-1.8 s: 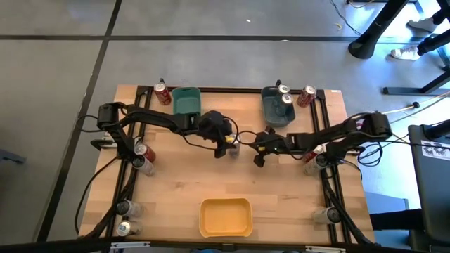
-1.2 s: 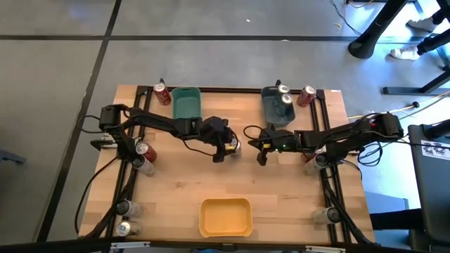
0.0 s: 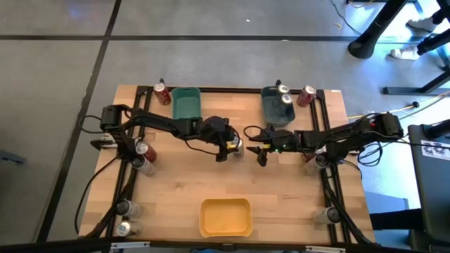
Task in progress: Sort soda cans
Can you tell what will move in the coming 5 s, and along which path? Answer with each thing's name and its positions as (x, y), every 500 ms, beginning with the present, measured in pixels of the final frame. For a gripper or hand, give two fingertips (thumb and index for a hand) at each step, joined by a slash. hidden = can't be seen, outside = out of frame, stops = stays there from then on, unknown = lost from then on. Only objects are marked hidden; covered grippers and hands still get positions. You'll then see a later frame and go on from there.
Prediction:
silver soda can: (238, 148) (240, 148) (240, 148) (240, 148) (240, 148) (240, 148) (239, 148) (253, 119) hidden hidden hidden
robot's left gripper: (239, 139)/(239, 150) (240, 136)/(239, 150) (227, 128)/(228, 144) (204, 128)/(206, 142) (203, 125)/(205, 139) stops
robot's right gripper: (247, 148)/(249, 140) (247, 148)/(250, 139) (245, 144)/(248, 135) (239, 138)/(244, 129) (236, 146)/(242, 133) (236, 149)/(242, 135) (235, 148)/(240, 139) (250, 119)/(256, 111) (264, 90)/(273, 86) (267, 88)/(276, 85) (266, 95)/(275, 92)

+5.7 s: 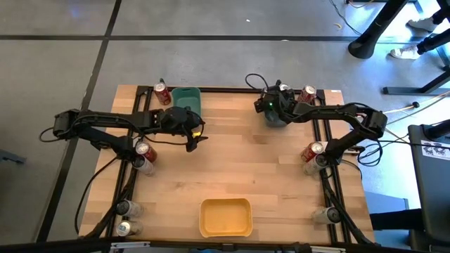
robot's left gripper: (205, 124)/(208, 137) (205, 124)/(208, 137) (206, 127)/(208, 141) (202, 141)/(203, 157) (176, 171)/(179, 185) (169, 201)/(171, 216) (139, 223)/(147, 235) (127, 221)/(135, 234) (120, 222)/(128, 236) (123, 218)/(130, 232) (122, 213)/(129, 228)
robot's right gripper: (262, 95)/(276, 91) (263, 91)/(278, 85) (246, 108)/(257, 97) (238, 140)/(245, 125) (236, 158)/(243, 142) (237, 165)/(243, 150) (235, 168)/(242, 153) stops

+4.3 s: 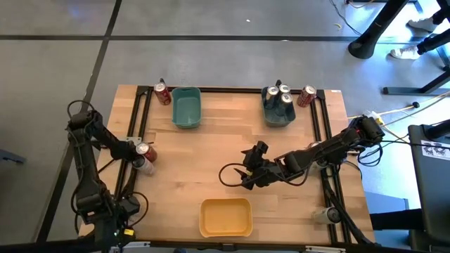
robot's left gripper: (121, 219)/(128, 233) (124, 215)/(132, 230) (120, 215)/(124, 232) (121, 219)/(123, 236) (123, 223)/(124, 239) (134, 225)/(137, 237) (156, 200)/(158, 213) (181, 162)/(182, 174) (196, 138)/(196, 149) (209, 129)/(209, 139) (219, 131)/(219, 142)
robot's right gripper: (235, 169)/(242, 153) (235, 169)/(242, 153) (235, 169)/(242, 153) (235, 168)/(242, 152) (235, 168)/(242, 152) (236, 179)/(240, 163) (240, 181)/(243, 164) (248, 166)/(253, 149) (241, 141)/(247, 126) (236, 144)/(240, 131) (234, 140)/(234, 139)

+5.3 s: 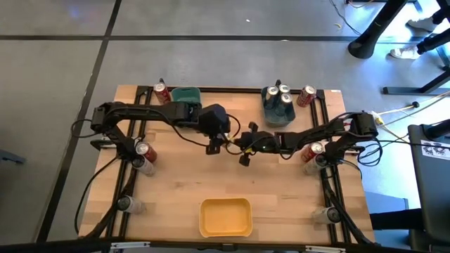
silver soda can: (224, 142) (224, 145) (224, 146) (224, 146) (224, 146) (224, 146) (225, 145) (233, 138) (256, 116) (269, 105) (272, 107)
robot's left gripper: (228, 131)/(227, 142) (230, 136)/(231, 146) (227, 138)/(228, 149) (223, 134)/(224, 148) (205, 130)/(206, 144) (204, 130)/(205, 144) (204, 130)/(205, 143) (204, 130)/(205, 143) stops
robot's right gripper: (232, 142)/(232, 142) (235, 145)/(235, 145) (236, 145)/(236, 145) (237, 142)/(239, 137) (223, 148)/(228, 132) (221, 147)/(226, 131) (218, 148)/(224, 133) (223, 141)/(227, 132) (259, 108)/(267, 101) (268, 99)/(277, 95) (268, 102)/(277, 99)

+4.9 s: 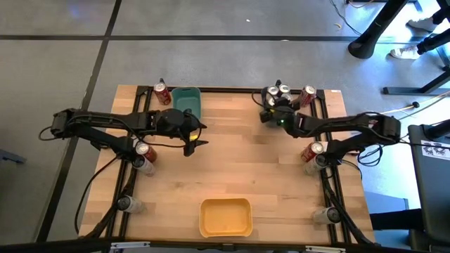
yellow plastic bin: (226, 217) (226, 217) (226, 217) (226, 217) (226, 217) (226, 217) (226, 217) (226, 217) (231, 209) (237, 194) (239, 183)
robot's left gripper: (207, 128)/(208, 142) (207, 128)/(209, 142) (207, 128)/(209, 142) (207, 128)/(208, 142) (207, 142)/(207, 156) (204, 163)/(203, 177) (199, 178)/(199, 192) (199, 179)/(199, 192) (198, 184)/(197, 198) (199, 181)/(199, 195) (200, 179)/(200, 193)
robot's right gripper: (268, 101)/(276, 98) (267, 104)/(278, 101) (265, 102)/(279, 96) (254, 126)/(263, 115) (247, 159)/(252, 144) (246, 189)/(248, 173) (247, 201)/(249, 185) (246, 204)/(248, 188) (242, 195)/(246, 179) (238, 171)/(243, 156) (236, 158)/(242, 142)

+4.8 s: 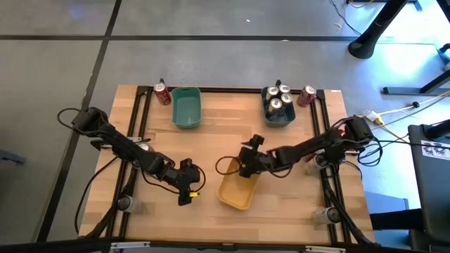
yellow plastic bin: (239, 183) (239, 181) (239, 181) (239, 180) (238, 168) (236, 143) (233, 121) (237, 108) stops
human hand: outside outside outside outside outside outside (399, 90)/(401, 95) (341, 48)/(344, 54) (311, 40)/(316, 46) outside outside
robot's left gripper: (200, 180)/(200, 194) (200, 178)/(200, 192) (200, 178)/(201, 192) (200, 178)/(201, 192) (200, 178)/(201, 192) (201, 173)/(202, 187) (198, 154)/(198, 168) (201, 141)/(202, 156) (202, 136)/(203, 150) (202, 135)/(203, 149) (201, 129)/(203, 142)
robot's right gripper: (236, 158)/(242, 144) (241, 187)/(243, 169) (237, 208)/(239, 190) (237, 208)/(239, 194) (243, 194)/(243, 193) (241, 170)/(241, 170) (236, 141)/(236, 141) (240, 127)/(240, 127) (239, 128)/(238, 124) (249, 126)/(250, 114) (254, 122)/(256, 110)

